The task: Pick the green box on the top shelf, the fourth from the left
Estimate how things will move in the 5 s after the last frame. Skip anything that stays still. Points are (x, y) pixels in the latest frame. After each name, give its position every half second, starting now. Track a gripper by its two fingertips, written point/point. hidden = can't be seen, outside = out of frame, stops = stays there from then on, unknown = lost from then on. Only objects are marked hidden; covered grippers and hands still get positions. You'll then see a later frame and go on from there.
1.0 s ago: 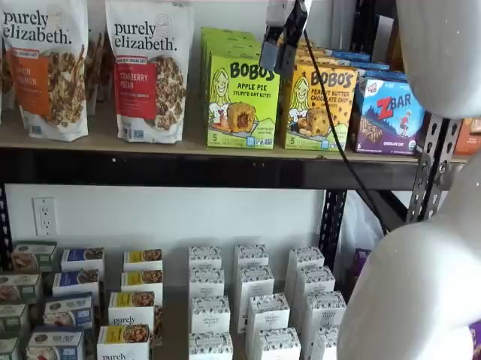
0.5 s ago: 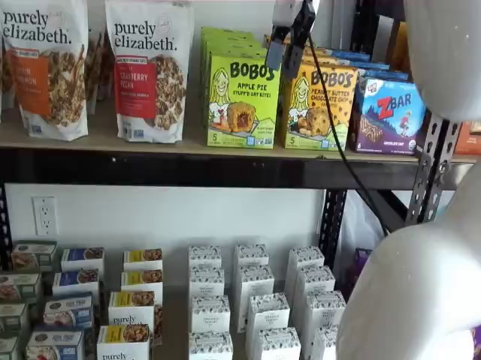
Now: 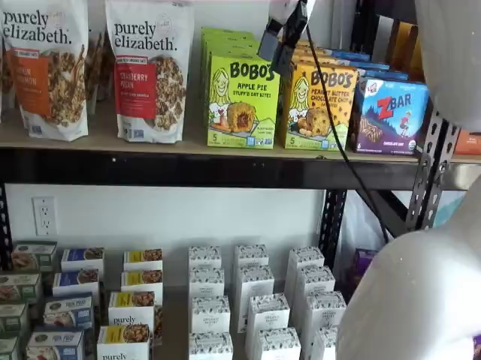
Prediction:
robot gripper: (265, 58)/(280, 73) (256, 48)/(265, 70) (256, 47)/(265, 69) (257, 50)/(266, 72) (258, 56)/(267, 77) (259, 60)/(268, 81) (258, 63)/(266, 84) (258, 65)/(265, 85) (259, 69)/(265, 85) stops

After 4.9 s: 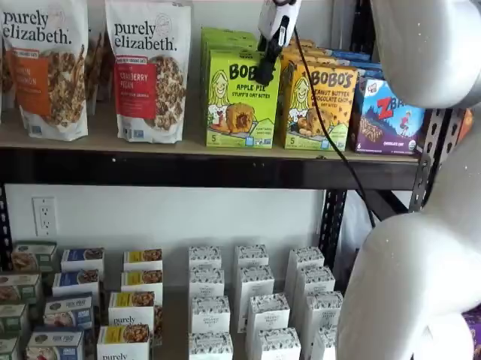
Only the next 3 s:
green Bobo's apple pie box: (242, 100) (244, 99) (245, 98) (248, 93) (256, 94) (268, 104) (280, 114)
robot gripper: (260, 72)/(263, 84) (262, 70)/(264, 81) (262, 70)/(265, 80) (265, 64)/(268, 74) (273, 62)/(277, 72) (285, 71)/(289, 81) (297, 80)/(302, 91)

